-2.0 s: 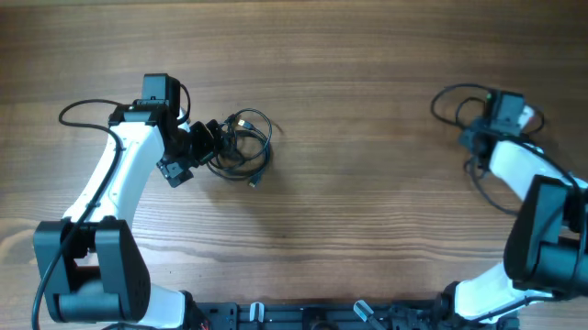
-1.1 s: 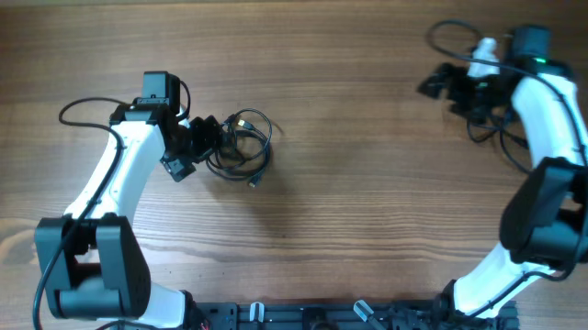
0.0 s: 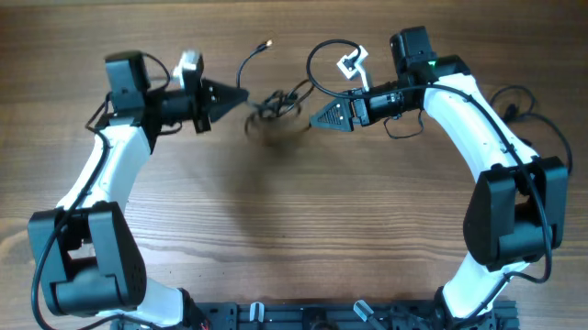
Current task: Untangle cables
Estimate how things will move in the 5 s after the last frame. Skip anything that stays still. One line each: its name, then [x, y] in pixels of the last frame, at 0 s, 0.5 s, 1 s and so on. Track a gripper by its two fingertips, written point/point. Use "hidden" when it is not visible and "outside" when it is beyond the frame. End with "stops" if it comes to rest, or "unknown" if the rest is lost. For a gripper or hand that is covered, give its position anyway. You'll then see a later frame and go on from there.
loose black USB cable: [268, 92] [265, 90] [310, 84] [355, 78] [382, 72] [329, 71] [254, 90] [254, 94] [254, 94] [254, 94] [243, 114]
tightly coiled black cable: [276, 112] [274, 106] [333, 95] [393, 83] [423, 76] [340, 91] [280, 101] [274, 105] [274, 105] [274, 105] [265, 116]
robot's left gripper: [246, 95]/[246, 95] [239, 72]/[239, 72] [234, 65]/[234, 65] [178, 58]/[177, 58] [103, 151]/[103, 151] [196, 143]/[199, 135] [249, 135]/[257, 118] [237, 127]/[243, 117] [239, 128]/[246, 118] [239, 118]/[241, 116] [203, 132]/[203, 131]
robot's right gripper: [313, 122]/[327, 117] [277, 117]/[292, 96] [274, 113]/[288, 94] [385, 88]/[385, 88] [493, 74]/[493, 74] [339, 76]/[339, 76] [287, 93]/[287, 93] [272, 105]/[272, 105] [273, 105]/[273, 104] [273, 105]/[273, 105] [292, 109]/[292, 108]

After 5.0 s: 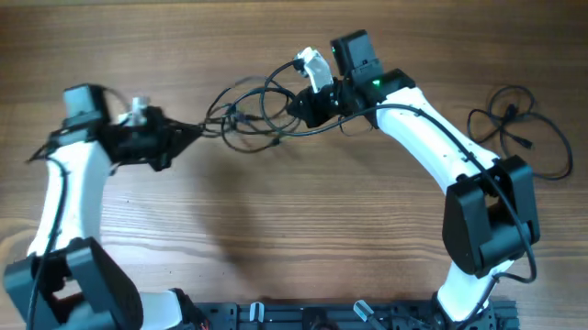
loose black USB cable: [243, 114] [298, 104] [280, 113] [262, 124] [262, 137] [268, 142] [257, 135] [234, 122] [172, 171] [193, 133] [206, 135]
tightly coiled black cable: [265, 116] [321, 103] [300, 111] [280, 121] [276, 133] [279, 138] [316, 123] [377, 96] [383, 98] [347, 119] [323, 132]
robot's left gripper: [203, 132]/[203, 131] [144, 147]/[144, 147] [222, 136]/[235, 116] [228, 117]/[237, 98] [222, 111]/[237, 103] [246, 127]/[251, 126] [197, 133]/[197, 133] [135, 155]/[135, 154] [123, 162]/[126, 155] [164, 125]/[183, 96] [164, 145]/[190, 114]
robot's right gripper: [292, 109]/[292, 108] [351, 90]/[352, 90] [306, 103]/[306, 103] [282, 122]/[282, 122] [288, 137]/[288, 136] [287, 136]/[287, 136] [300, 128]/[300, 128] [403, 92]/[404, 92] [356, 93]/[356, 93] [330, 103]/[362, 103] [329, 106]/[361, 106]

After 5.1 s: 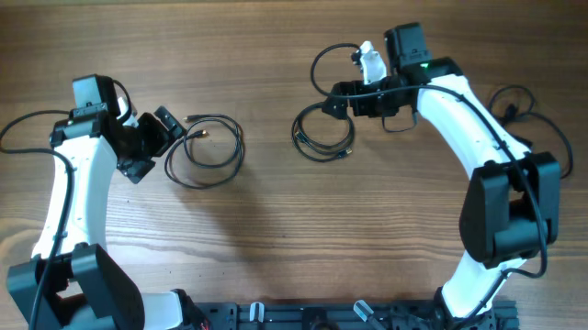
loose black USB cable: [206, 151] [206, 151] [209, 153] [391, 96] [450, 106] [455, 112] stops
tightly coiled black cable: [323, 132] [323, 132] [323, 132] [323, 132] [323, 132] [323, 132] [328, 132] [359, 130] [390, 128] [409, 125] [409, 125]
robot's left gripper: [154, 162]/[184, 130] [108, 189]/[127, 147] [105, 191]/[122, 148] stops
robot's right gripper: [324, 108]/[357, 107] [212, 147]/[244, 123] [238, 132]/[239, 132] [411, 59]/[412, 59] [474, 94]/[505, 122] [403, 73]/[447, 70] [306, 128]/[336, 113] [309, 156]/[319, 145] [374, 131]/[375, 130] [359, 118]/[399, 109] [351, 91]/[391, 84]

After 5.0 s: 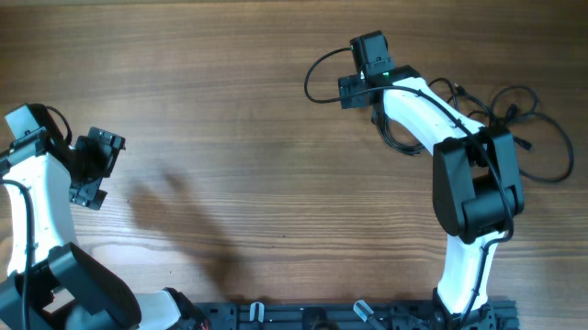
robot's left gripper: [105, 191]/[122, 148] [105, 191]/[122, 148] [105, 191]/[122, 148] [105, 191]/[122, 149] [105, 191]/[122, 148] [105, 191]/[122, 148] [105, 191]/[122, 148] [105, 191]/[122, 148] [105, 191]/[123, 148] [172, 154]/[211, 126] [189, 188]/[220, 171]
robot's right gripper: [351, 91]/[391, 84] [351, 90]/[391, 83] [392, 9]/[454, 6] [485, 54]/[566, 59] [494, 164]/[581, 156] [446, 165]/[517, 156] [403, 176]/[454, 164] stops

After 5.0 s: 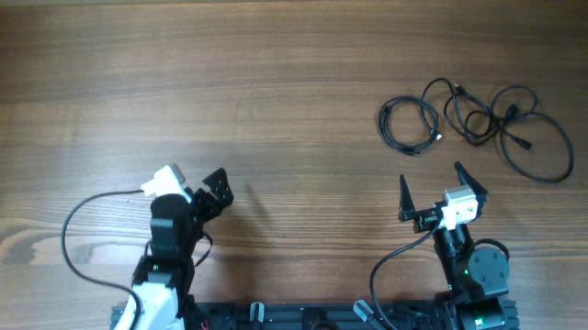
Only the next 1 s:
robot's left gripper: [189, 188]/[220, 171] [172, 183]/[212, 176] [159, 176]/[204, 173]

